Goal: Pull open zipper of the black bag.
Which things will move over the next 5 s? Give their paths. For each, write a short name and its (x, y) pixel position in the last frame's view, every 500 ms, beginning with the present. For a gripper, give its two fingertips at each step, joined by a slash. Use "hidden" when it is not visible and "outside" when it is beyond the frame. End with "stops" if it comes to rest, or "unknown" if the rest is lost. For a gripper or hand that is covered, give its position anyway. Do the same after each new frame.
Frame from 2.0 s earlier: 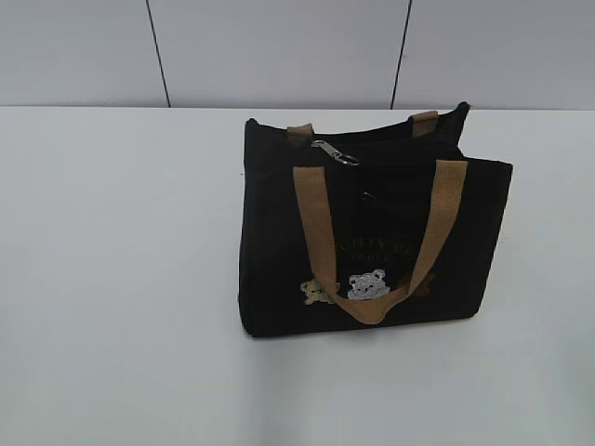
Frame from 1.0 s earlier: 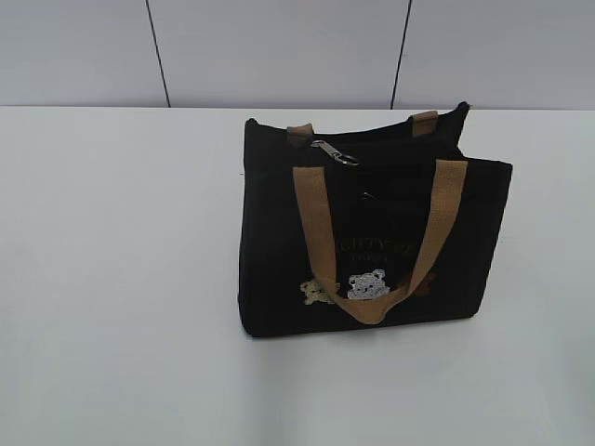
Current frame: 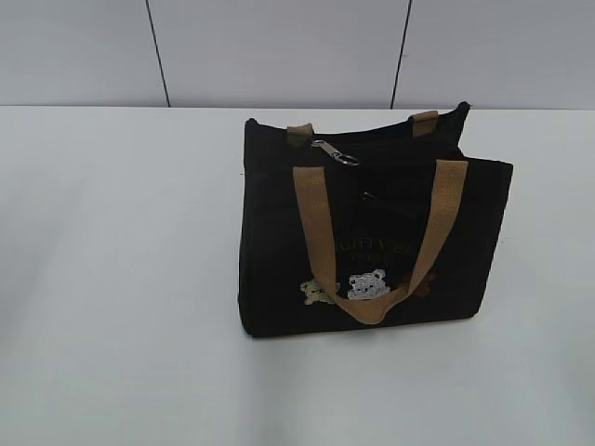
robot's left gripper: outside (30, 96)/(76, 102) (181, 149)/(192, 174) (245, 144)/(251, 170) (274, 145)/(277, 164) (276, 154)/(276, 156) stops
robot's right gripper: outside outside outside outside outside outside outside outside outside (482, 125)/(520, 101) (356, 82)/(394, 67)

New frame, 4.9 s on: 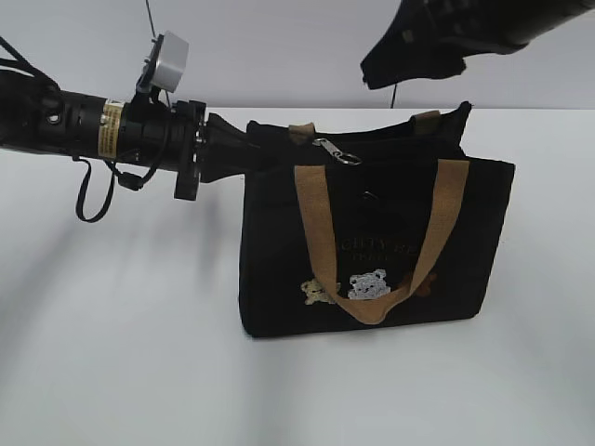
silver zipper pull: (337, 151) (337, 151) (337, 152) (337, 152) (339, 155) (341, 153) (343, 144) (347, 142) (358, 141) (419, 132) (480, 124)
robot's right gripper: (367, 80)/(405, 64) (330, 136)/(364, 116) (322, 150)/(355, 131) (324, 152)/(358, 134) (324, 164)/(360, 150) (335, 170)/(359, 162) (337, 150)/(355, 145) (336, 149)/(354, 144) (355, 146)/(374, 142) (438, 133)/(459, 129) (490, 126)/(512, 122)

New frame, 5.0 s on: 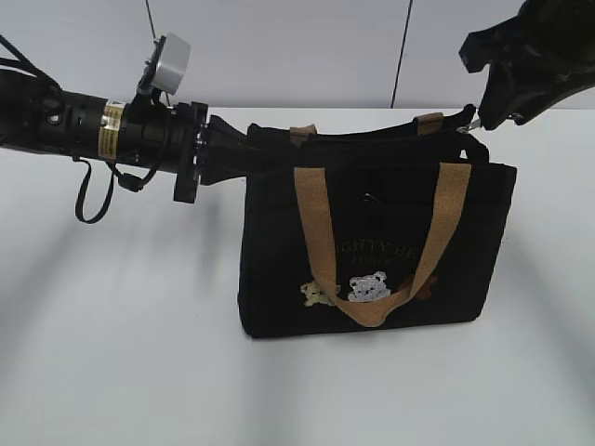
silver zipper pull: (484, 124) (483, 124) (456, 145) stops
robot's left gripper: (277, 161)/(277, 163) (277, 161)/(277, 163) (276, 151)/(278, 166) (255, 105)/(259, 127) (116, 40)/(143, 48) (51, 101)/(81, 93) (49, 165)/(80, 165) outside outside outside outside
robot's right gripper: (489, 126)/(512, 122) (479, 126)/(501, 124) (466, 120)/(514, 117) (471, 61)/(521, 60) (484, 13)/(535, 12) (488, 8)/(539, 5) (494, 6)/(545, 4) outside outside outside outside

